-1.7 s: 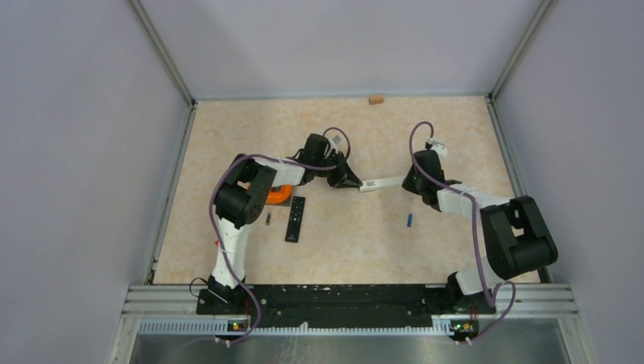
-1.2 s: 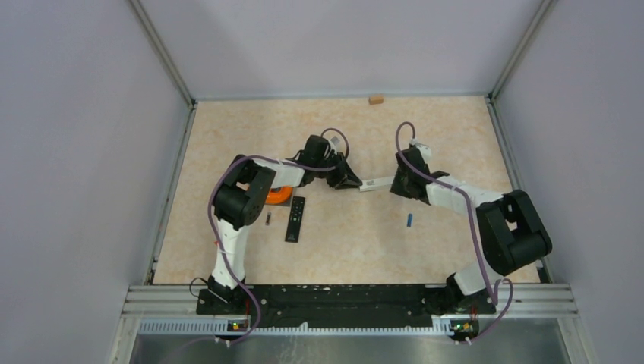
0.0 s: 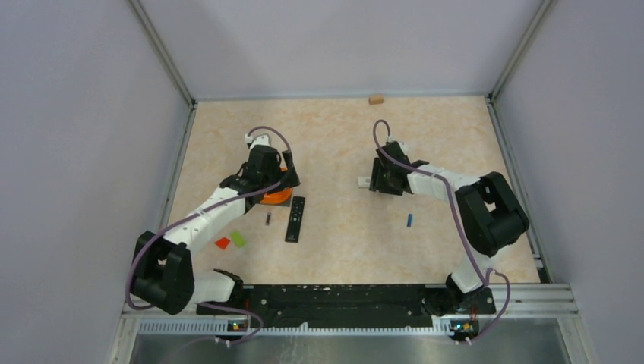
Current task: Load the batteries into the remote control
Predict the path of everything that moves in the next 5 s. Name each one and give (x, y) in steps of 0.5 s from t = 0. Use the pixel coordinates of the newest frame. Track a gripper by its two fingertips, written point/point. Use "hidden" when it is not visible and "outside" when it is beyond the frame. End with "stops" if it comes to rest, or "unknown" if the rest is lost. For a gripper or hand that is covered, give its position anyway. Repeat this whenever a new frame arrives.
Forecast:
white remote control: (381, 183) (380, 173) (379, 169) (379, 169) (379, 169) (379, 169) (379, 169) (379, 169) (379, 169) (379, 169) hidden
black remote control: (295, 219) (295, 219) (297, 218) (301, 216) (304, 215) (320, 203) (343, 185) (347, 180) (348, 169) (350, 162) (345, 166)
robot's left gripper: (270, 186)/(297, 178) (276, 222)/(300, 217) (290, 220)/(304, 219) (295, 215)/(309, 216) (297, 213)/(309, 214) (318, 198)/(329, 198) (341, 185)/(349, 182) (348, 181)/(354, 177) (342, 175)/(356, 166) (332, 153)/(352, 146) (335, 158)/(350, 150)
robot's right gripper: (372, 188)/(386, 190) (369, 173)/(382, 177) (371, 188)/(384, 192) (376, 192)/(389, 196) (377, 190)/(391, 194) (359, 199)/(369, 200) (339, 198)/(351, 199) (335, 193)/(340, 195) (335, 189)/(339, 190) (346, 186)/(354, 183) (343, 187)/(352, 181)

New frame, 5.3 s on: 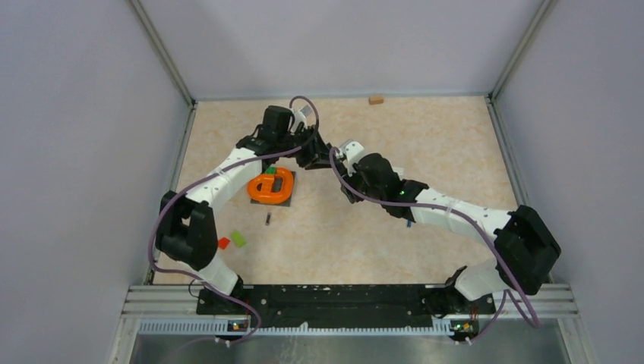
black remote control: (339, 171) (338, 171) (336, 171) (331, 171) (324, 169) (331, 174) (336, 178) (336, 179) (338, 181) (345, 185) (352, 191)
black battery cover: (348, 190) (347, 191) (345, 191) (369, 210) (396, 230) (401, 233) stops
blue battery: (410, 220) (410, 220) (410, 220) (410, 220) (410, 220) hidden hidden hidden hidden hidden (371, 184)
robot's left gripper: (333, 164)/(338, 161) (334, 165)/(338, 161) (334, 164)/(337, 162) (326, 175)/(328, 174) (317, 167)/(319, 166) (330, 172)/(331, 173) (331, 174)/(331, 176) (330, 175)/(331, 176) (331, 178)/(332, 179) (342, 178)/(342, 177) (346, 186)/(347, 184)
robot's right gripper: (343, 187)/(351, 180) (342, 188)/(350, 181) (336, 193)/(354, 178) (353, 193)/(372, 190) (403, 205)/(415, 209) (412, 221)/(421, 224) (409, 219)/(416, 221) (409, 217)/(413, 218) (408, 212)/(411, 212) (399, 199)/(400, 199) (370, 185)/(370, 185)

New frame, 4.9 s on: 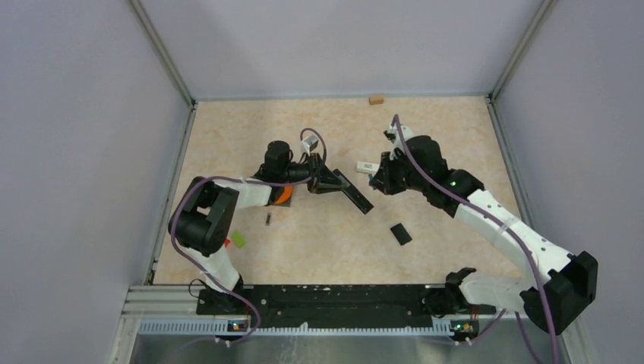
black remote control: (352, 191) (353, 192) (353, 192) (353, 193) (353, 193) (353, 192) (354, 189) (355, 186) (355, 185) (353, 180) (352, 177)
blue battery: (371, 182) (368, 199) (367, 200) (364, 201) (363, 201) (364, 200) (365, 196) (365, 190) (365, 190) (365, 184) (364, 180)
robot's left gripper: (345, 186)/(346, 184) (347, 188)/(347, 186) (347, 188)/(348, 186) (347, 189)/(348, 186) (348, 188)/(348, 186) (348, 186)/(348, 184) (347, 181)/(347, 178) (346, 179)/(346, 177) (346, 181)/(346, 178) (346, 177)/(345, 174) (344, 173)/(343, 170)
robot's right gripper: (372, 182)/(373, 181) (370, 201)/(371, 201) (369, 201)/(370, 201) (366, 203)/(368, 202) (364, 205)/(373, 198) (364, 189)/(384, 181) (374, 194)/(393, 201) (368, 192)/(382, 198) (364, 191)/(381, 200) (370, 185)/(381, 197) (373, 176)/(375, 188)

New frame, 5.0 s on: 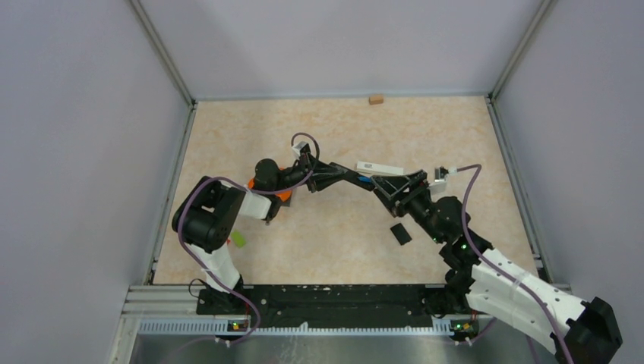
black remote control: (352, 177) (352, 176) (352, 176) (352, 176) (352, 175) (352, 176) (352, 178) (352, 176) (343, 169) (328, 160) (262, 138)
blue battery: (364, 180) (365, 179) (365, 179) (365, 180) (365, 178) (365, 181) (365, 186) (364, 184) (356, 177) (342, 169) (278, 141)
robot's left gripper: (344, 173)/(343, 170) (344, 173)/(343, 169) (344, 173)/(343, 169) (345, 173)/(344, 170) (345, 172)/(344, 169) (346, 174)/(345, 171) (345, 172)/(346, 170) (345, 169)/(345, 167) (345, 168)/(345, 166) (325, 158)/(326, 157) (257, 137)/(259, 135)
robot's right gripper: (373, 176)/(375, 187) (375, 179)/(375, 186) (376, 176)/(376, 184) (376, 176)/(376, 181) (375, 176)/(375, 179) (369, 173)/(373, 180) (369, 176)/(379, 184) (367, 180)/(371, 183) (365, 179)/(373, 186) (369, 168)/(379, 175) (314, 195)/(328, 197)

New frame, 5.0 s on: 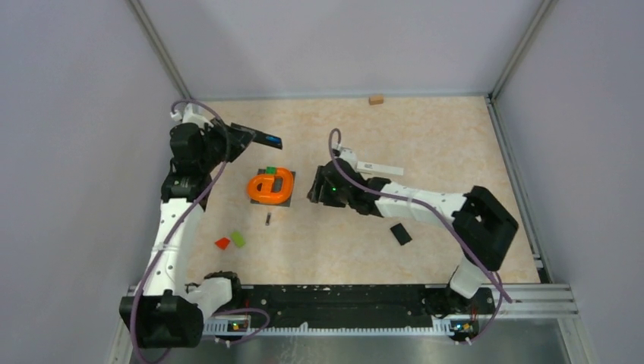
black remote control: (256, 136) (226, 128) (223, 125) (225, 128) (256, 128) (307, 140) (325, 157) (326, 162) stops
blue battery: (272, 139) (242, 132) (239, 128) (241, 131) (271, 133) (321, 148) (340, 167) (340, 173) hidden hidden hidden
dark battery: (268, 218) (268, 218) hidden hidden hidden hidden (337, 154) (334, 167) (335, 170) stops
robot's left gripper: (251, 136)/(254, 134) (219, 127)/(221, 124) (215, 125)/(217, 122) (218, 128)/(220, 126) (243, 126)/(244, 123) (304, 129)/(305, 127) (318, 152)/(317, 150) (320, 156)/(319, 155) stops
robot's right gripper: (308, 195)/(323, 197) (262, 213)/(278, 211) (265, 217)/(276, 214) (272, 216)/(272, 216) (313, 208)/(313, 208) (348, 145)/(349, 144) (335, 152)/(335, 152) (330, 162)/(331, 162) (331, 167)/(331, 167) (332, 171)/(332, 170) (332, 173)/(337, 169)

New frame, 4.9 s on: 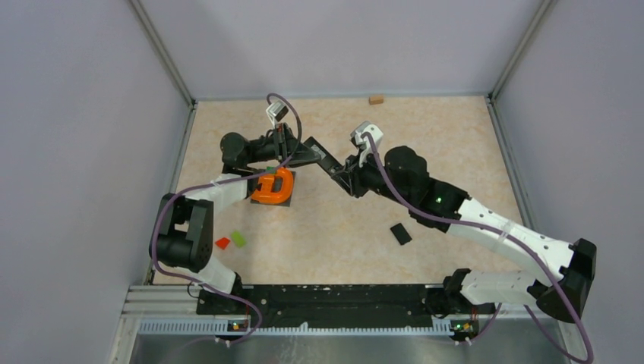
robot's right gripper: (333, 173)/(337, 170) (332, 172)/(344, 164) (341, 163)/(369, 166) (332, 161)/(353, 173) (330, 165)/(344, 177) (334, 171)/(343, 179) (333, 168)/(346, 181) (334, 163)/(342, 175) (332, 168)/(337, 175) (332, 170)/(337, 178) (343, 167)/(351, 175)

